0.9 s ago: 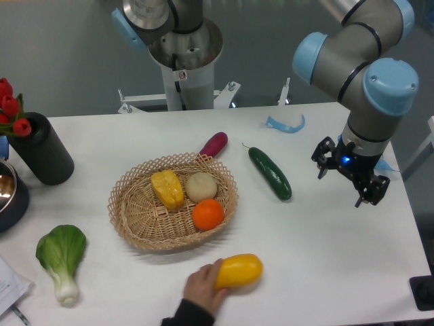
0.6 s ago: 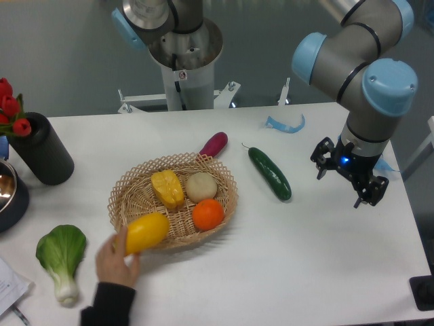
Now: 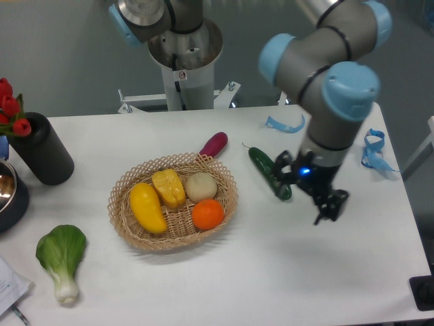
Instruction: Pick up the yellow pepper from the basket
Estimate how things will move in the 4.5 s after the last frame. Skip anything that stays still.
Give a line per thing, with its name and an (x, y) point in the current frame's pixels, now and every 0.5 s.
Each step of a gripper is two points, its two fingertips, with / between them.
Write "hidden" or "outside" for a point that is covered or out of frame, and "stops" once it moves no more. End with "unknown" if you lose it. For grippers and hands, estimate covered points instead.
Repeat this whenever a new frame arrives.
yellow pepper: (169, 188) (169, 188) (169, 188) (169, 188) (169, 188) (169, 188) (170, 188) (171, 188) (173, 189) (178, 191)
gripper: (319, 218)/(283, 193) (235, 254)/(203, 226) (197, 243)/(176, 213) (190, 206)/(185, 173) (179, 208)/(186, 175) (169, 195)/(184, 166) (162, 191)/(179, 163) (159, 194)/(176, 167) (161, 193)/(176, 169) (171, 188)/(173, 183)

